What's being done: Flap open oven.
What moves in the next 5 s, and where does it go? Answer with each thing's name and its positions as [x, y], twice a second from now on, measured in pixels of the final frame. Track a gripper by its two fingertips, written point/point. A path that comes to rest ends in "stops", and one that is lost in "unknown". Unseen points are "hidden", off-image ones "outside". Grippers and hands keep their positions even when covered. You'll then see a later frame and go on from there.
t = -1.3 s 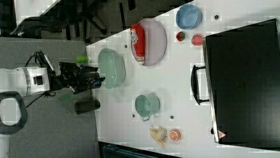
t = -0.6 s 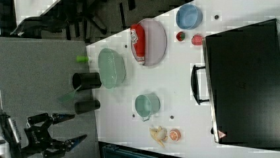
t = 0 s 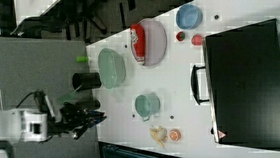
oven door with black handle: [206, 84] [206, 84] [206, 84] [206, 84] [206, 84] [204, 84] [203, 84] [201, 83] [198, 83] stops
robot gripper: [105, 113]/[106, 117] [126, 108]/[129, 112] [161, 95]/[162, 98] [193, 85]/[193, 87] [205, 87]/[205, 90] [206, 86]/[206, 88] [204, 84]/[203, 87] [197, 85]/[197, 87] [191, 86]/[191, 88] [182, 83]/[182, 84] [172, 78]/[172, 79]

